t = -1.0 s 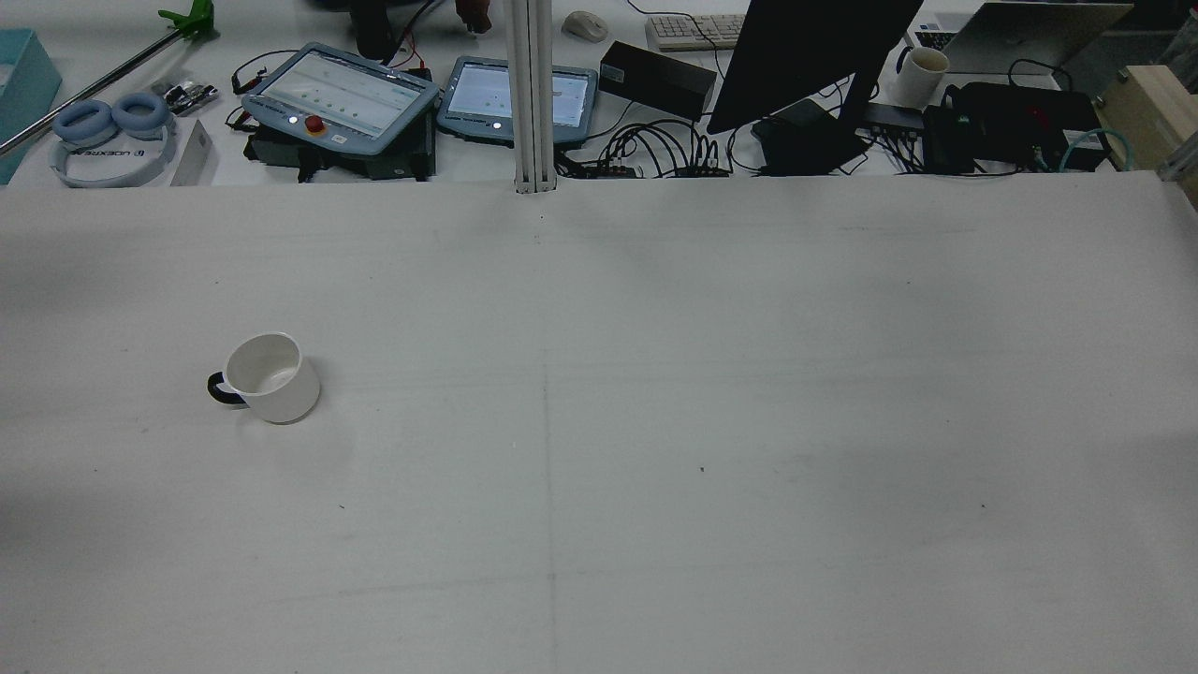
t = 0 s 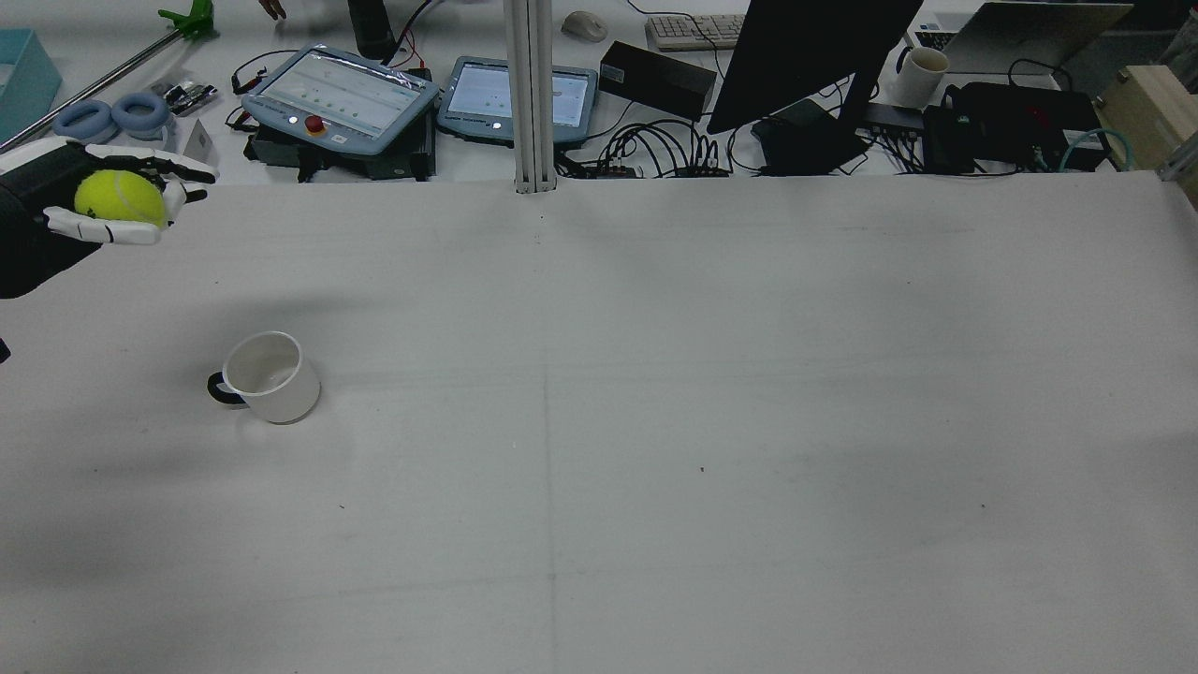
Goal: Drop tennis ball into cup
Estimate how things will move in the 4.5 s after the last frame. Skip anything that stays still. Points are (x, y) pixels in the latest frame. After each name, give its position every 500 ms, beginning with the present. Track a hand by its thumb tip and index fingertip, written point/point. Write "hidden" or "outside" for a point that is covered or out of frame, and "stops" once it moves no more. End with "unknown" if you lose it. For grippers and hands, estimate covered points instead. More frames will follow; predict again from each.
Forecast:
yellow tennis ball: (122, 204) (161, 233) (178, 248) (197, 261) (214, 271) (212, 274) (232, 311) (269, 359) (272, 366) (273, 371)
robot hand: (157, 234)/(165, 225) (198, 275)/(201, 253) (221, 291)/(216, 266) (237, 302)/(231, 278) (247, 308)/(245, 288) (247, 309)/(244, 290) (240, 306)/(257, 274) (236, 305)/(281, 257) outside outside

